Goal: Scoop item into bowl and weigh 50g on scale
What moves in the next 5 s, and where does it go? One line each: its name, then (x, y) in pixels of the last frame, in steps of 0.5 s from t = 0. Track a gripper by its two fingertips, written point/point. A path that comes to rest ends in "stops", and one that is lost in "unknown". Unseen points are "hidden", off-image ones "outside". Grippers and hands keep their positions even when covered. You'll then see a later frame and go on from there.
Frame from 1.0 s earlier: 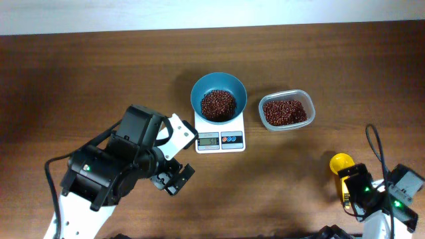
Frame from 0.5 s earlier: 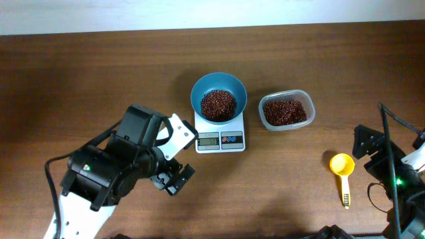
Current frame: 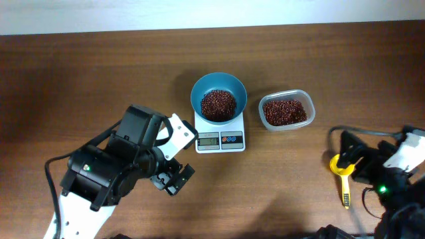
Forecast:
robot's left gripper: (165, 143)/(192, 172) (165, 143)/(192, 172) (165, 143)/(192, 172) (165, 143)/(192, 172) (165, 143)/(192, 172) (165, 143)/(192, 172) (157, 132)/(187, 159) (121, 139)/(159, 154) (123, 142)/(160, 153) (119, 147)/(155, 154) (116, 147)/(153, 154)
robot's right gripper: (344, 133)/(380, 143) (315, 139)/(353, 137) (310, 142)/(345, 143) stops

